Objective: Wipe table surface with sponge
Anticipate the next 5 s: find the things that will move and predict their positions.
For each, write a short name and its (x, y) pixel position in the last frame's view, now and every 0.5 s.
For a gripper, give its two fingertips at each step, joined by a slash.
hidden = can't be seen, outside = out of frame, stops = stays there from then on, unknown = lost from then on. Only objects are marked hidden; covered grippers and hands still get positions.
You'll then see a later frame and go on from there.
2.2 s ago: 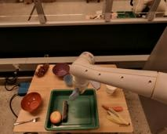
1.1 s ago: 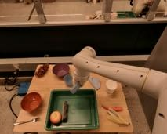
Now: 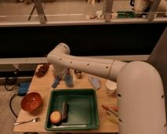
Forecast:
blue sponge: (56, 82) (51, 82) (48, 82) (47, 82) (47, 83) (46, 83) (46, 84) (47, 84) stops
robot's right gripper: (59, 79)/(58, 79) (54, 78)/(53, 78) (49, 78)/(48, 78) (46, 79)/(45, 79) (46, 80)/(45, 80) (47, 81)/(45, 81) (47, 80)/(46, 80) stops

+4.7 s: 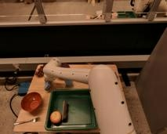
blue sponge: (47, 86) (47, 85) (43, 85) (42, 87) (45, 90) (50, 90) (51, 87) (47, 84) (43, 86) (44, 89) (47, 88)
robot's right gripper: (48, 81)/(47, 81) (48, 80)/(47, 80) (42, 80)/(41, 80) (41, 83)/(40, 83) (43, 86)/(42, 86) (51, 85)/(50, 85) (51, 82)/(50, 82) (46, 79)/(46, 79) (42, 80)/(41, 80) (41, 84)/(40, 84) (47, 85)/(46, 85)

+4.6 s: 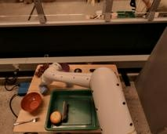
blue sponge: (44, 89) (47, 87) (51, 86) (49, 83) (43, 84) (42, 87) (46, 90) (50, 89) (51, 85) (46, 84) (42, 86)
robot's right gripper: (42, 85)/(41, 85) (48, 85)/(47, 85) (50, 81)/(49, 81) (47, 78)/(47, 78) (41, 79)/(40, 79) (40, 82)/(39, 83) (45, 84)/(44, 85) (49, 84)/(48, 84) (51, 80)/(50, 80) (45, 79)/(44, 79) (40, 80)/(39, 80)

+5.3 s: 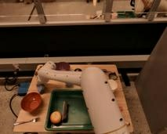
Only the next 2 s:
blue sponge: (41, 89) (45, 93) (49, 91) (50, 86) (46, 85)
robot's right gripper: (39, 84)/(38, 84) (43, 87)/(42, 87) (49, 86)/(48, 86) (50, 82)/(49, 82) (45, 80)/(44, 80)

